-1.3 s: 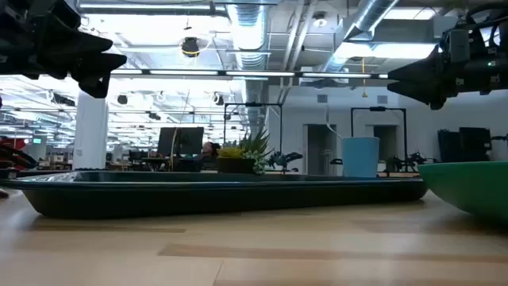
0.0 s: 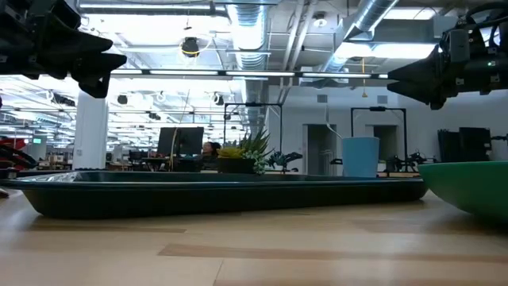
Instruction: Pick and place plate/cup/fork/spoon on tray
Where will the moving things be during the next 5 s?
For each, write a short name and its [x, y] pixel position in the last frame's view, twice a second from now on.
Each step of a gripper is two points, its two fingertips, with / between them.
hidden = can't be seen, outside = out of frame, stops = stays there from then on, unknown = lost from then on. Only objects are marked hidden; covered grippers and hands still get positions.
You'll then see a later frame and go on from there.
robot's left gripper: [124, 60]/[112, 48] [125, 56]/[114, 44] [135, 50]/[132, 36] [133, 51]/[133, 38] [130, 46]/[132, 26] [130, 56]/[133, 36] [130, 57]/[133, 38] [129, 60]/[133, 42] stops
robot's right gripper: [388, 78]/[387, 90] [389, 58]/[388, 76] [392, 43]/[390, 63] [395, 34]/[395, 55] [348, 77]/[361, 81] [331, 92]/[333, 88] [334, 102]/[327, 95] [334, 112]/[324, 104] [332, 111]/[325, 106] [325, 107]/[319, 102] [329, 110]/[323, 106]

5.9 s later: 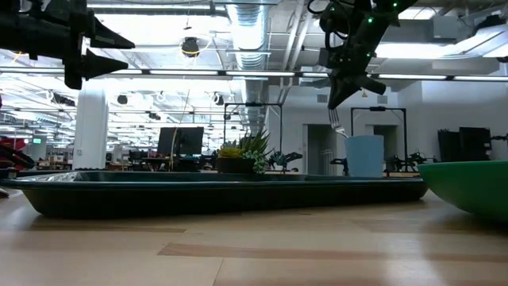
fork with orange handle: [350, 141] [337, 135] [333, 110] [324, 76] [316, 99] [322, 139] [323, 157] [313, 166] [307, 173] [309, 178] [311, 184]
light blue cup: [365, 161] [350, 163] [345, 164] stops
robot's left gripper: [128, 65]/[133, 48] [128, 66]/[133, 48] [128, 68]/[133, 51] [128, 69]/[133, 52] [128, 69]/[133, 53] [127, 73]/[133, 57] [126, 75]/[133, 59] [126, 78]/[133, 63] stops
robot's right gripper: [329, 108]/[329, 107] [327, 93]/[327, 92] [326, 66]/[325, 66] [321, 30]/[321, 30] [302, 37]/[302, 37] [294, 103]/[294, 103] [280, 118]/[280, 118] [277, 132]/[277, 132] [274, 148]/[273, 149] [273, 149]/[272, 150] [272, 150]/[268, 153]

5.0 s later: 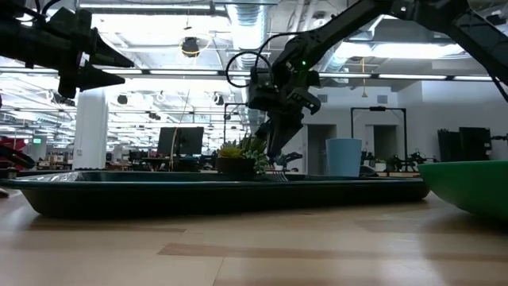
fork with orange handle: [311, 184] [311, 184] [311, 184] [311, 184] [311, 184] [311, 184] [311, 184] [325, 184] [331, 184] stops
spoon with orange handle: [2, 193] [2, 193] [2, 193] [2, 193] [2, 193] [3, 193] [4, 192] [24, 143] hidden hidden hidden
light blue cup: [344, 164] [344, 164] [344, 164] [344, 164] [344, 164] [344, 164] [344, 164] [348, 164] [354, 164] stops
black tray: [214, 193] [214, 193] [214, 193] [214, 193] [214, 193] [214, 193] [214, 193] [252, 192] [260, 192] stops
robot's left gripper: [125, 80]/[132, 66] [130, 96]/[128, 73] [72, 127]/[76, 110] outside/[13, 147] outside outside outside outside outside outside outside
robot's right gripper: [272, 150]/[268, 153] [261, 86]/[257, 92] [286, 50]/[282, 59] [287, 40]/[281, 50] [275, 36]/[270, 45] [263, 33]/[258, 42] [260, 21]/[253, 31] [271, 25]/[264, 35] outside outside outside

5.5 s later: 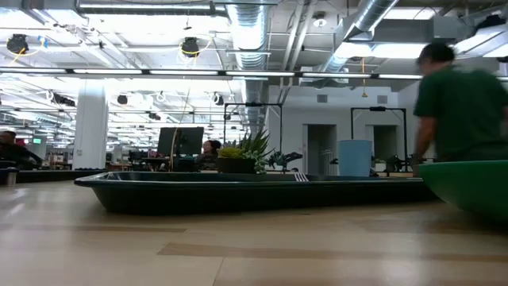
spoon with orange handle: hidden hidden hidden hidden hidden [355, 133] [355, 170] [348, 175] [350, 178] [349, 181] [348, 185]
robot's left gripper: outside outside outside outside outside [170, 6]/outside [166, 22]/outside [166, 26]/outside stops
robot's right gripper: outside outside outside outside outside [330, 113]/[330, 113] [334, 151]/[333, 151] [323, 156]/[322, 157] [326, 162]/[324, 164] [328, 171]/[326, 173] [325, 173]/[321, 176]

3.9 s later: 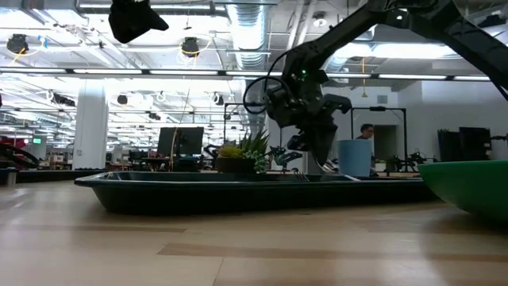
light blue cup: [355, 164] [355, 164] [355, 164] [355, 164] [355, 164] [355, 164] [350, 159] [293, 91] [213, 52] [210, 114] [214, 143]
robot's left gripper: [165, 26]/outside [165, 26]/outside [165, 26]/outside [166, 28]/outside [167, 28]/outside [169, 30]/[167, 1] [166, 35]/[164, 6] [148, 34]/[147, 6] [127, 36]/[127, 10] stops
robot's right gripper: [327, 161]/[326, 163] [325, 169]/[323, 171] [324, 172]/[320, 175] [317, 134]/[315, 138] [336, 128]/[339, 131] [354, 151]/[356, 153] [351, 143]/[351, 143] [298, 78]/[298, 78] [228, 51]/[228, 51] [216, 108]/[216, 108] [222, 131]/[222, 132]

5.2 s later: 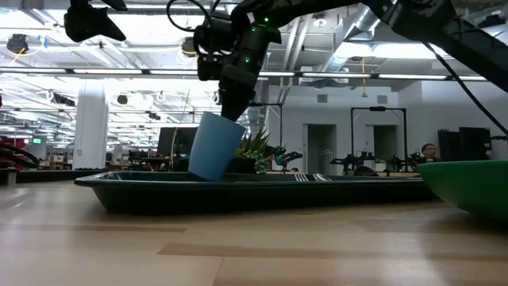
light blue cup: [216, 147] [215, 149] [210, 154] [206, 159] [206, 159] [205, 159] [197, 160] stops
robot's right gripper: [221, 133]/[221, 133] [220, 132]/[220, 133] [215, 130]/[215, 131] [202, 123]/[203, 124] [233, 76]/[235, 81] [228, 141]/[231, 144] [216, 143]/[220, 144] [262, 121]/[264, 124] [427, 125]/[428, 129] outside outside

